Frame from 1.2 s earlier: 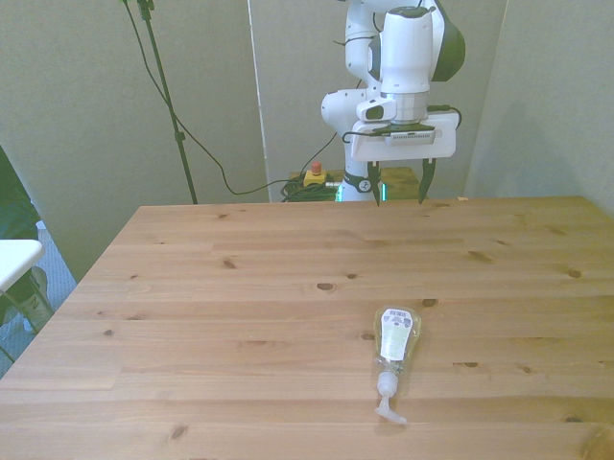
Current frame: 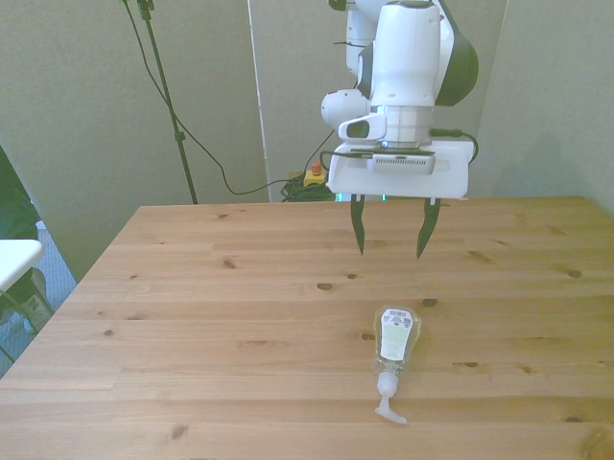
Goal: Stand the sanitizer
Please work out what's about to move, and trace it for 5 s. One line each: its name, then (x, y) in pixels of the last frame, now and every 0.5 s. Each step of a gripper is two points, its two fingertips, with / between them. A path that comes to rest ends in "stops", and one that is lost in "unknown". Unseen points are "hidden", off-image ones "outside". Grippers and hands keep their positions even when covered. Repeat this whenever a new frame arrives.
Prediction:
clear sanitizer pump bottle: (394, 355) (394, 355) (394, 355) (394, 355) (393, 354) (392, 353) (386, 345) (370, 319) (370, 323) (368, 331) (368, 329)
robot gripper: (363, 254)/(418, 258) (358, 298)/(417, 305) (354, 341)/(415, 352) (350, 385)/(413, 400) (357, 382)/(407, 393) (365, 378)/(400, 386) (365, 363)/(389, 369) (345, 313)/(370, 320) (349, 308)/(373, 317) (349, 314)/(371, 324) (349, 313)/(376, 324)

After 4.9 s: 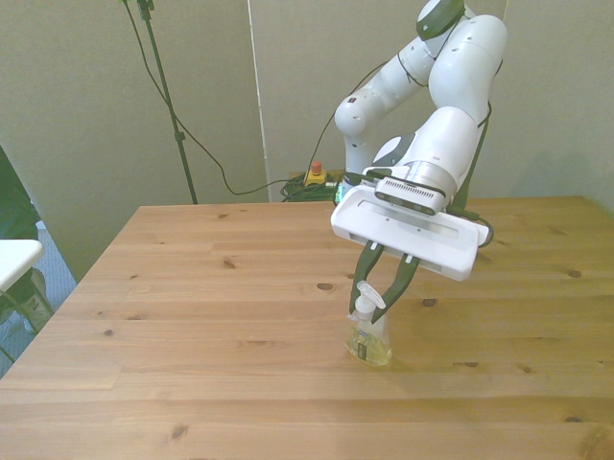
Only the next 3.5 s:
robot gripper: (350, 314)/(372, 324) (346, 305)/(389, 324) (346, 295)/(406, 320) (360, 279)/(420, 298) (390, 264)/(446, 270) (435, 267)/(486, 265) (440, 253)/(487, 248) (418, 225)/(464, 221)

